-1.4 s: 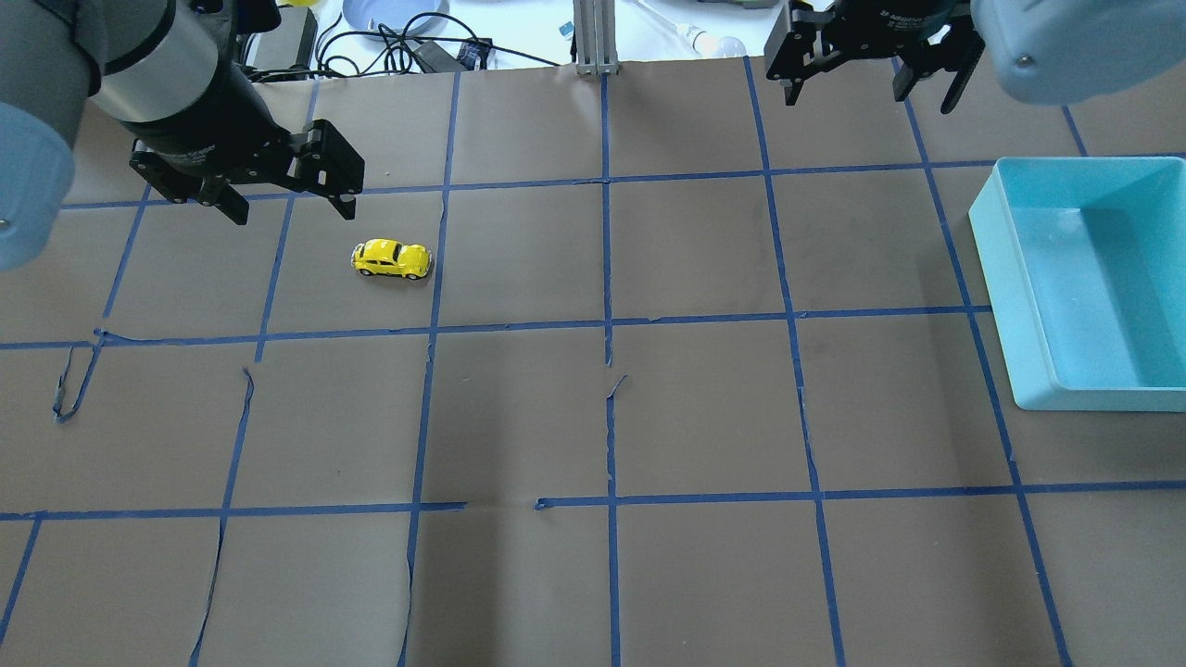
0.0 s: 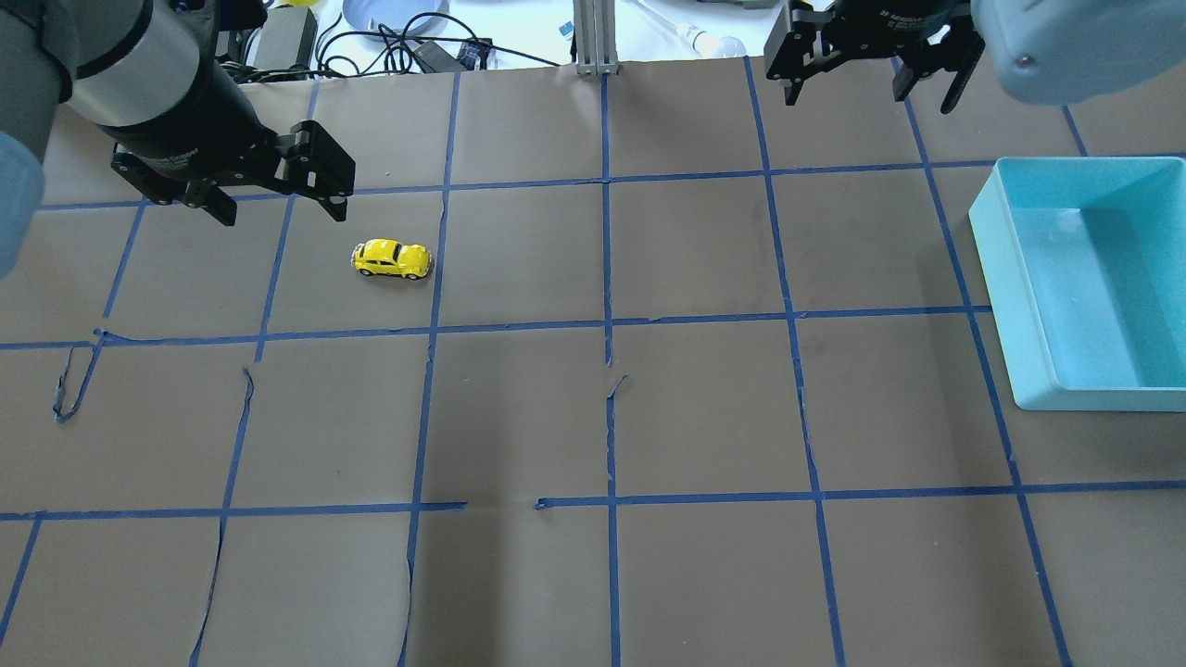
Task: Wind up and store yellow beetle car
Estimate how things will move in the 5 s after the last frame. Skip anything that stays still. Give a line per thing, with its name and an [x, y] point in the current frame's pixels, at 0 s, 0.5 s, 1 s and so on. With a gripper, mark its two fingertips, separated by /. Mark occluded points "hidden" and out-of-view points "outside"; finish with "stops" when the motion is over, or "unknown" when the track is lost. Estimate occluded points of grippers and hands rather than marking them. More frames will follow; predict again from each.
robot's left gripper: [238, 216]/[339, 210] [234, 218]/[335, 212] [234, 219]/[335, 212] [234, 219]/[334, 213] [238, 219]/[338, 212] [240, 218]/[339, 212] [240, 210]/[327, 228] [301, 203]/[349, 249] [362, 196]/[368, 254] [390, 203]/[376, 259] [386, 219]/[372, 271]

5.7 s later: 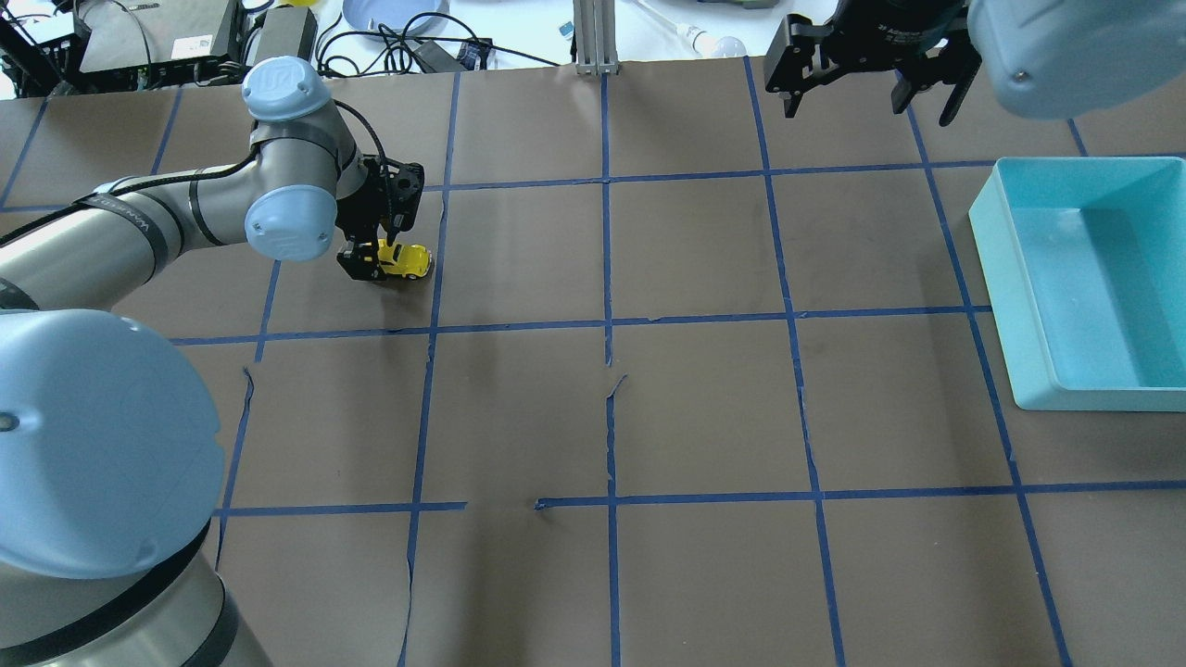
yellow toy beetle car: [391, 259] [391, 259] [391, 259] [389, 260] [378, 261] [358, 265] [334, 267] [303, 271] [307, 271] [384, 272] [631, 274]
robot's left gripper: [393, 233]/[380, 280] [394, 237]/[386, 275] [392, 241]/[385, 274] [391, 247]/[386, 271] [379, 248]/[374, 273] [356, 255]/[352, 279] [326, 256]/[321, 280] [301, 259]/[297, 284] [291, 259]/[287, 286] [288, 247]/[281, 289] [305, 229]/[301, 272]

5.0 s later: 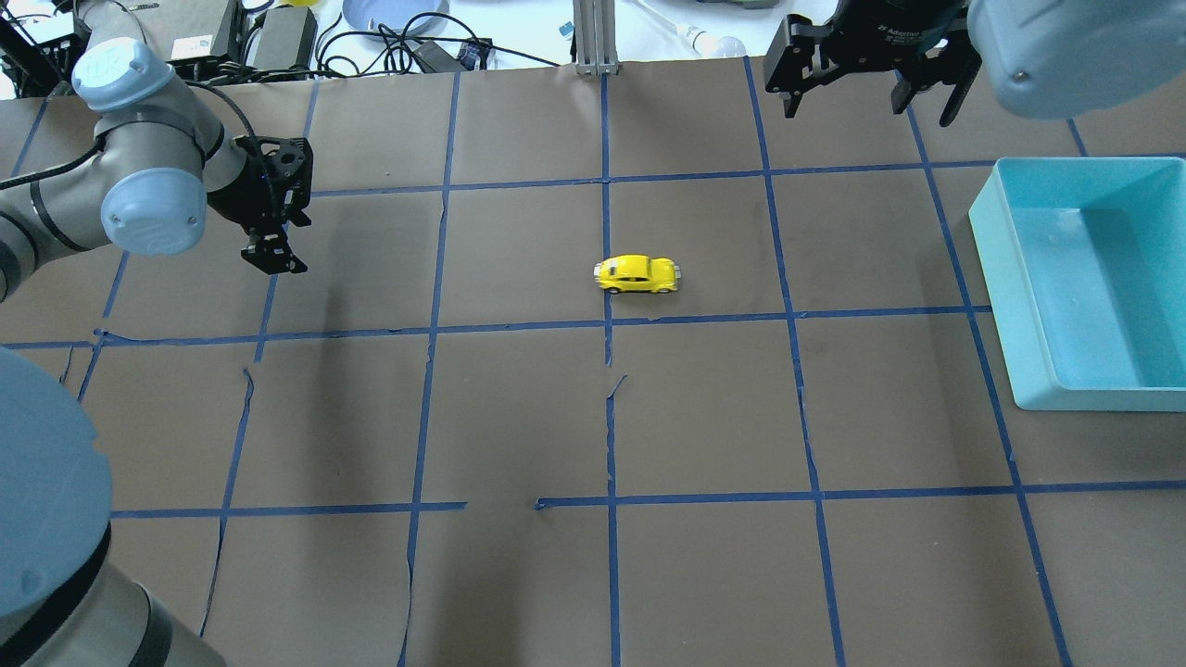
yellow toy beetle car: [636, 274] [734, 274] [833, 274] [932, 274] stops
robot's left gripper: [306, 228]/[303, 271] [353, 201]/[364, 247] [350, 207]/[377, 254] [309, 212]/[366, 247] [263, 214]/[347, 233] [247, 210]/[337, 220] [247, 207]/[340, 209] stops
robot's right gripper: [792, 108]/[892, 105] [792, 108]/[892, 105] [792, 108]/[892, 105] [792, 108]/[892, 105] [804, 115]/[901, 104] [848, 153]/[935, 126] [920, 217]/[979, 173] [948, 263]/[982, 210] [955, 286]/[961, 225] [954, 290]/[952, 229] [948, 292]/[945, 233]

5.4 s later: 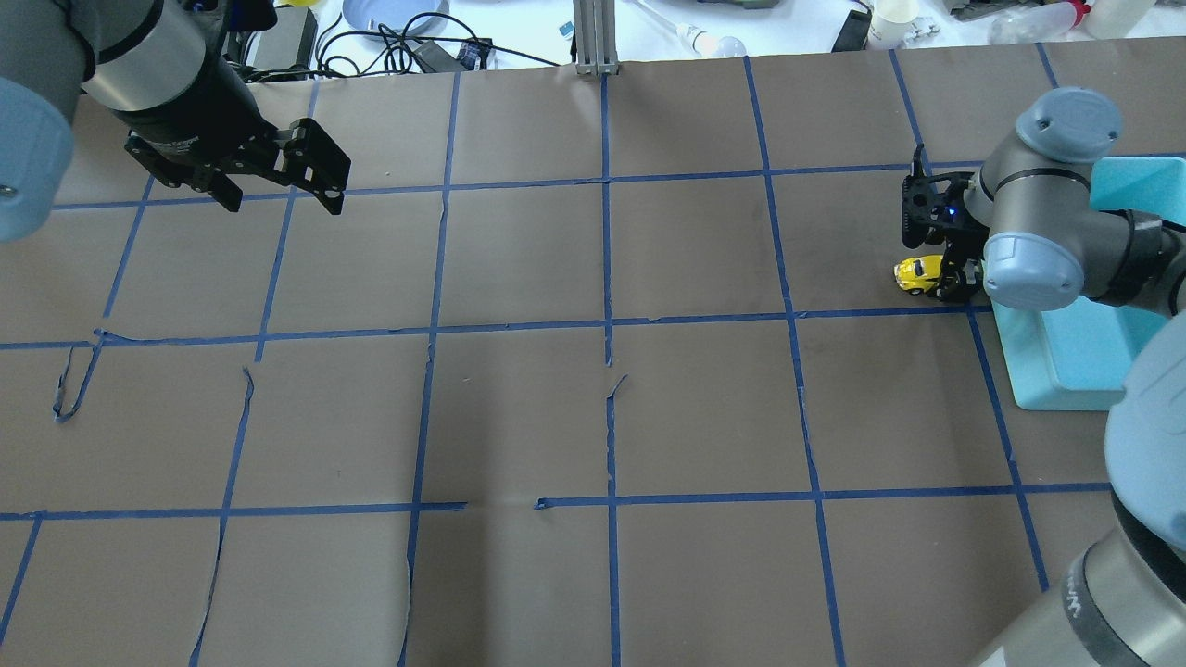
yellow toy beetle car: [938, 274] [934, 269] [925, 251] [933, 221] [983, 198] [1054, 216] [1114, 251] [1113, 284] [1100, 299] [1094, 306] [1088, 313]
robot's right gripper: [939, 294]/[937, 238] [932, 282]/[932, 254] [919, 272]/[919, 243] [919, 241]/[919, 209] [968, 209]/[967, 177] [1051, 220]/[1050, 188] [1119, 258]/[1115, 226] [1119, 298]/[1113, 266] [1104, 314]/[1097, 284] [1100, 318]/[1094, 286] [1115, 316]/[1109, 253]

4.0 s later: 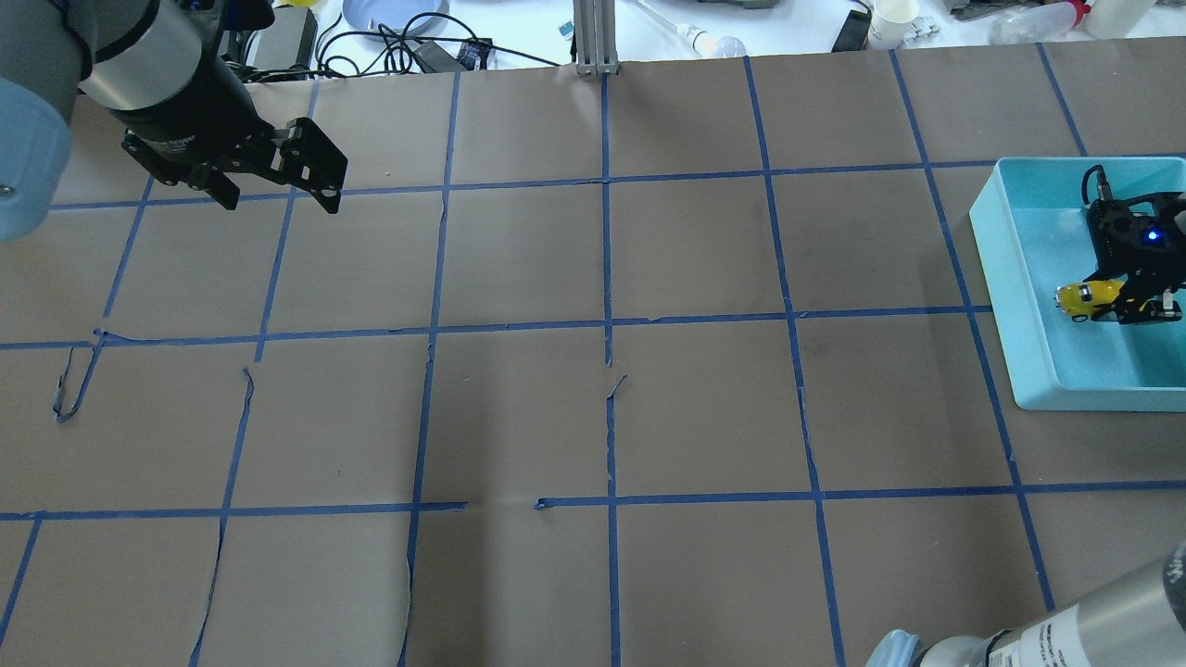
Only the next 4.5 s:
robot's left gripper: [240, 202]/[333, 203] [240, 202]/[333, 204] [240, 202]/[333, 204] [240, 202]/[332, 204] [239, 201]/[332, 203] [237, 201]/[331, 203] [227, 199]/[321, 200] [220, 206]/[314, 204] [219, 214]/[313, 213] [224, 222]/[319, 220]
robot's right gripper: [1104, 315]/[1096, 284] [1100, 319]/[1094, 285] [1116, 313]/[1111, 250] [1140, 269]/[1140, 200] [1178, 235]/[1180, 162] outside [1131, 206]/[1150, 129] [999, 183]/[1045, 112] [898, 178]/[971, 123] [849, 161]/[947, 138]

